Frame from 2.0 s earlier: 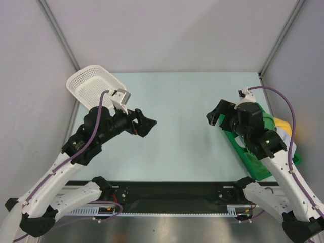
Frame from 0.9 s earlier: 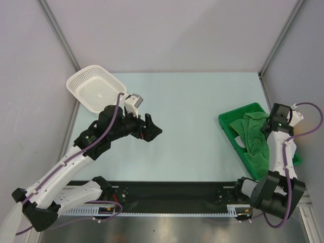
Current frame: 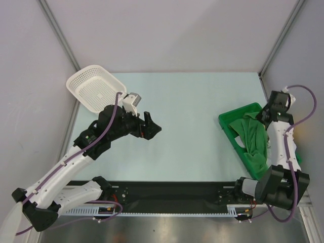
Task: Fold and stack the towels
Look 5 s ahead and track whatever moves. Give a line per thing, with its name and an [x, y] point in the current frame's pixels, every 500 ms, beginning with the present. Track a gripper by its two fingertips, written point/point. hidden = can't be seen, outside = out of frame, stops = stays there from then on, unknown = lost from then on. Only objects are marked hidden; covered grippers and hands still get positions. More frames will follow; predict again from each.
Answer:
green towel: [253, 140] [182, 112] [166, 125] [166, 130] [166, 130] [166, 130] [166, 131] stops
robot's left gripper: [146, 122]/[160, 127] [125, 105]/[141, 103] [129, 123]/[144, 120] [136, 134]/[147, 129] [138, 136]/[147, 132] [143, 133]/[143, 133] [134, 134]/[134, 134] [127, 141]/[127, 141] [129, 143]/[129, 143] [132, 143]/[132, 143] [132, 143]/[132, 143]
robot's right gripper: [262, 119]/[262, 119] [190, 91]/[190, 91] [185, 148]/[186, 148] [186, 121]/[189, 121] [177, 118]/[180, 118] [182, 117]/[182, 117] [209, 131]/[209, 131] [203, 124]/[204, 124] [155, 101]/[158, 100] [147, 116]/[150, 114] [144, 111]/[146, 110]

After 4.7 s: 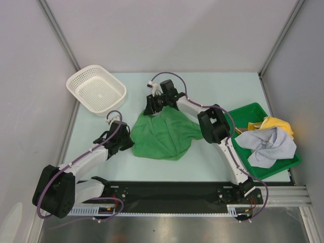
green towel: [167, 133] [167, 133] [167, 133] [173, 124] [184, 114] [187, 127] [183, 124] [178, 114] [177, 111] [177, 117] [178, 122]
robot's left gripper: [133, 143]/[133, 143] [132, 143]/[132, 143] [132, 142]/[132, 142] [134, 103]/[134, 103] [157, 105]/[157, 105] [148, 104]/[148, 104] [152, 77]/[152, 77] [153, 64]/[153, 64] [151, 76]/[151, 76] [155, 104]/[155, 104] [155, 119]/[155, 119]
robot's right gripper: [145, 114]/[147, 113] [144, 110]/[145, 110] [145, 110]/[145, 110] [175, 78]/[175, 78] [212, 89]/[212, 89] [238, 100]/[238, 100] [216, 63]/[216, 63] [198, 58]/[198, 58] [196, 71]/[196, 71] [203, 94]/[203, 94] [203, 111]/[203, 111]

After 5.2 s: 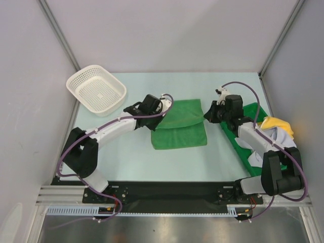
robot's left gripper: [156, 125]/[156, 125] [156, 137]/[156, 137] [152, 137]/[160, 141] [148, 145]/[156, 145] [151, 146]/[156, 145] [148, 145]/[156, 144] [150, 143]/[156, 142] [152, 143]/[152, 142] [153, 137]/[153, 137] [153, 147]/[153, 147] [155, 151]/[155, 151]
robot's right gripper: [205, 116]/[205, 116] [205, 130]/[205, 130] [205, 129]/[208, 129] [204, 136]/[207, 138] [206, 141]/[207, 141] [206, 138]/[206, 138] [205, 138]/[205, 138] [204, 138]/[204, 138] [205, 137]/[205, 137] [210, 141]/[210, 141] [211, 146]/[211, 146]

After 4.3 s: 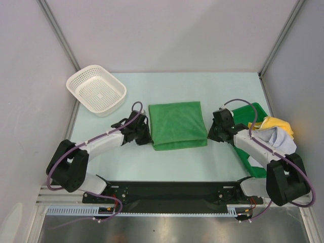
robot's left gripper: [153, 142]/[153, 142] [155, 151]/[155, 151] [147, 148]/[156, 147] [149, 108]/[155, 108] [151, 112]/[154, 112] [145, 109]/[151, 109] [149, 103]/[154, 104] [151, 108]/[155, 109] stops
robot's right gripper: [209, 137]/[209, 137] [211, 146]/[211, 146] [208, 147]/[211, 148] [199, 108]/[201, 108] [194, 107]/[195, 108] [195, 105]/[197, 106] [198, 103]/[201, 103] [198, 105]/[200, 105] [197, 105]/[201, 105] [201, 101]/[204, 101] [200, 104]/[202, 104]

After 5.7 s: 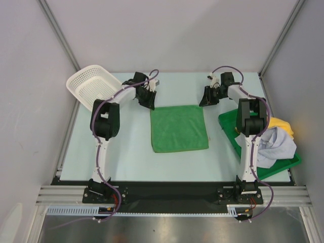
green towel: [179, 129] [180, 123] [181, 112] [177, 98] [178, 128] [172, 141] [172, 129] [172, 126] [172, 126] [170, 127] [170, 128]
robot's left gripper: [152, 109]/[154, 110] [154, 109]/[154, 109] [151, 93]/[151, 93] [146, 84]/[146, 84] [145, 114]/[145, 114] [149, 119]/[149, 119] [148, 103]/[149, 103] [140, 101]/[146, 102] [144, 139]/[150, 139] [145, 146]/[145, 146] [141, 130]/[148, 129]
robot's right gripper: [200, 105]/[202, 106] [201, 106]/[201, 106] [206, 85]/[206, 85] [209, 79]/[209, 79] [205, 109]/[205, 109] [196, 116]/[196, 116] [192, 100]/[192, 100] [199, 99]/[202, 99] [191, 133]/[193, 133] [196, 148]/[198, 148] [193, 139]/[195, 139]

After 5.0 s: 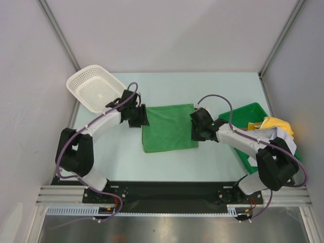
robot's left gripper: [141, 127]/[149, 126] [143, 118]/[149, 116] [141, 112]/[148, 110] [139, 109]/[147, 108] [141, 109]/[147, 110] [144, 108]/[149, 109] [143, 109]/[146, 110] [146, 108]/[146, 108] [146, 105]/[146, 105] [145, 107]/[145, 107] [144, 114]/[144, 114]
robot's right gripper: [192, 138]/[195, 138] [193, 137]/[195, 138] [188, 106]/[191, 106] [189, 106]/[192, 106] [190, 101]/[193, 100] [190, 104]/[192, 103] [193, 104]/[193, 104] [193, 104]/[193, 104] [196, 99]/[196, 99] [199, 103]/[199, 103] [200, 114]/[200, 114]

